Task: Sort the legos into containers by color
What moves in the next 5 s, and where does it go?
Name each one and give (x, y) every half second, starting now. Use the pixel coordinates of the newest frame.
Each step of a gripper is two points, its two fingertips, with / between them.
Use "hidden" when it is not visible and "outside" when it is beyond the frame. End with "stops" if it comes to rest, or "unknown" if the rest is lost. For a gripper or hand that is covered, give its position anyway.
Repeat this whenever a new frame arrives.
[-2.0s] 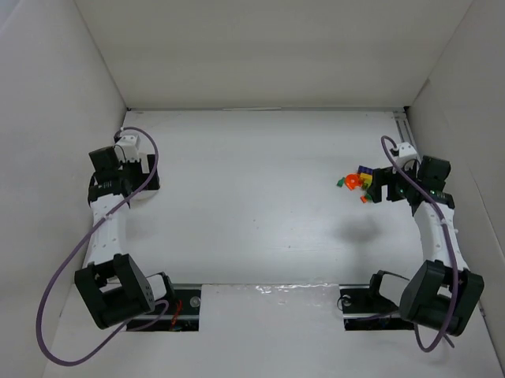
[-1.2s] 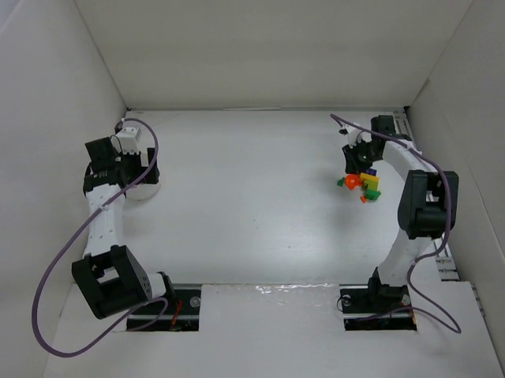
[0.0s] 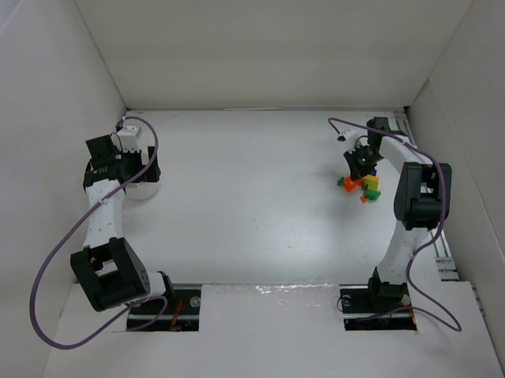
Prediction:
large round orange lego piece: (350, 183) (316, 151) (270, 129) (250, 131) (244, 133) (238, 134) (234, 135) hidden hidden hidden hidden
robot's left gripper: (131, 170)/(160, 171) (150, 150)/(175, 156) (205, 139)/(217, 146) (222, 135)/(228, 138) (231, 134)/(236, 136) (230, 132)/(234, 133) (231, 134)/(232, 134) (192, 143)/(194, 143) (149, 168)/(151, 169) (133, 166)/(135, 166) (136, 161)/(138, 161)
robot's right gripper: (352, 179)/(352, 179) (319, 147)/(319, 147) (273, 122)/(273, 122) (254, 124)/(254, 124) (248, 128)/(248, 128) (242, 128)/(242, 128) (235, 131)/(239, 130) (253, 137)/(267, 130) (275, 137)/(288, 131) (274, 138)/(287, 132) (273, 139)/(286, 135)

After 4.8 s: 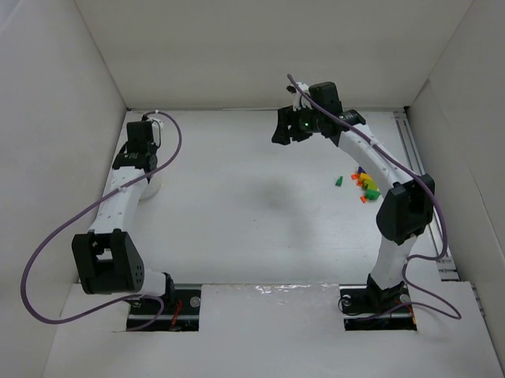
robot's left gripper: (134, 163)/(136, 163) (140, 163)/(142, 163) (142, 165)/(145, 166) (141, 149)/(166, 158) (157, 130)/(185, 140) (160, 132)/(188, 143) (160, 135)/(188, 146) stops
robot's right gripper: (273, 139)/(286, 135) (274, 137)/(288, 133) (274, 137)/(288, 132) (296, 139)/(310, 136) (366, 189)/(374, 187) (366, 212)/(373, 210) (364, 201)/(372, 199) (362, 198)/(370, 195) (363, 198)/(368, 196) (360, 196)/(365, 194) (361, 195)/(364, 194)

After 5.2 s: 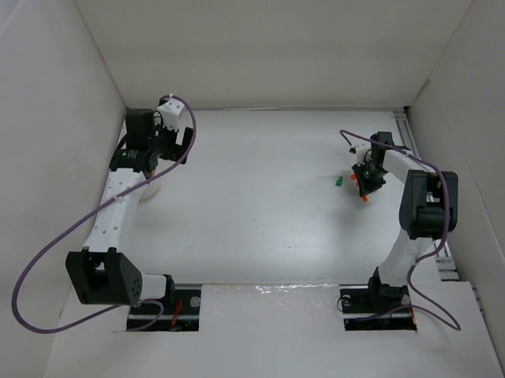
small flat orange lego: (365, 198) (342, 170) (286, 148) (257, 142) (251, 143) hidden hidden hidden (241, 151) hidden hidden
robot's left gripper: (159, 138)/(187, 149) (166, 148)/(194, 159) (196, 154)/(215, 156) (233, 149)/(248, 153) (240, 146)/(252, 149) (246, 143)/(256, 146) (249, 143)/(253, 144) (247, 143)/(249, 144) (211, 160)/(213, 161) (169, 170)/(171, 171) (150, 180)/(153, 182)
robot's right gripper: (362, 195)/(363, 194) (347, 175)/(348, 175) (286, 140)/(287, 140) (257, 135)/(258, 136) (251, 138)/(252, 138) (249, 139)/(250, 139) (249, 138)/(250, 139) (242, 136)/(256, 140) (277, 125)/(294, 129) (290, 129)/(307, 133) (291, 129)/(309, 132)

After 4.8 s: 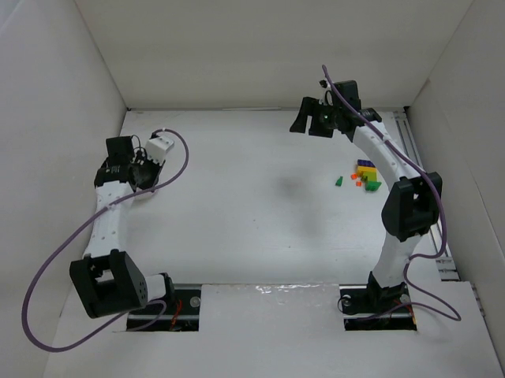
small orange lego: (354, 176) (354, 176) (354, 176) (354, 176) (354, 176) (354, 176) hidden hidden hidden (354, 176) (345, 169)
robot's left gripper: (156, 179)/(158, 180) (144, 180)/(146, 181) (140, 175)/(143, 177) (139, 174)/(142, 176) (136, 172)/(145, 177) (150, 142)/(154, 144) (185, 140)/(199, 149) stops
robot's right gripper: (291, 129)/(308, 132) (291, 129)/(309, 133) (289, 130)/(307, 133) (289, 131)/(307, 133) (290, 131)/(307, 133) (332, 156)/(343, 154) (350, 181)/(361, 178) (347, 180)/(359, 177) (347, 180)/(359, 177) (349, 177)/(357, 176) (352, 177)/(355, 176)

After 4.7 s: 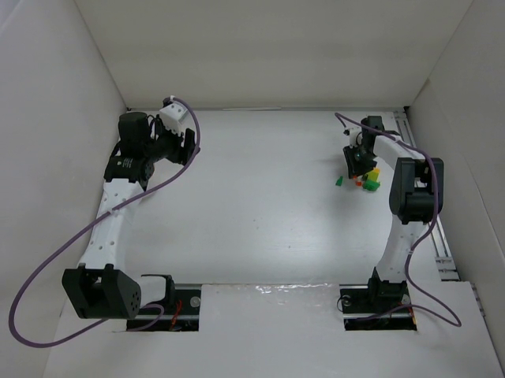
small orange lego: (354, 176) (335, 162) (309, 156) (270, 166) (257, 172) (251, 172) (248, 173) (246, 173) stops
robot's left gripper: (185, 139)/(199, 147) (180, 147)/(203, 159) (201, 154)/(217, 171) (229, 164)/(236, 178) (238, 168)/(245, 178) (237, 164)/(247, 177) (240, 167)/(249, 179) (241, 167)/(248, 177) (243, 168)/(247, 174) stops
robot's right gripper: (350, 177)/(356, 176) (347, 176)/(351, 176) (301, 152)/(302, 152) (269, 164)/(268, 165) (255, 169)/(255, 170) (248, 170)/(249, 170) (245, 171)/(246, 172) (243, 172)/(243, 172) stops

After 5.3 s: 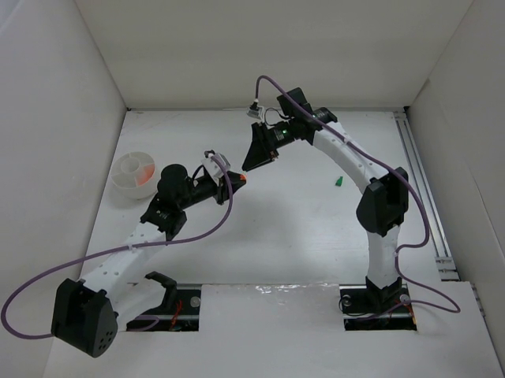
small orange lego: (242, 178) (211, 168) hidden hidden hidden hidden hidden hidden hidden hidden hidden
robot's left gripper: (243, 176)/(245, 179) (213, 169)/(216, 172) (175, 167)/(179, 167) (157, 171)/(161, 169) (146, 174)/(150, 171) (141, 176)/(145, 174) (141, 175)/(145, 172) (139, 174)/(147, 169) (148, 164)/(157, 160) (173, 148)/(191, 152) (190, 154)/(206, 162)
robot's right gripper: (243, 168)/(245, 168) (282, 139)/(287, 140) (288, 135)/(294, 135) (289, 135)/(295, 135) (287, 136)/(294, 135) (287, 136)/(293, 136) (287, 136)/(293, 136) (284, 137)/(291, 137) (289, 142)/(296, 142) (346, 187)/(355, 184) (354, 189)/(362, 183)

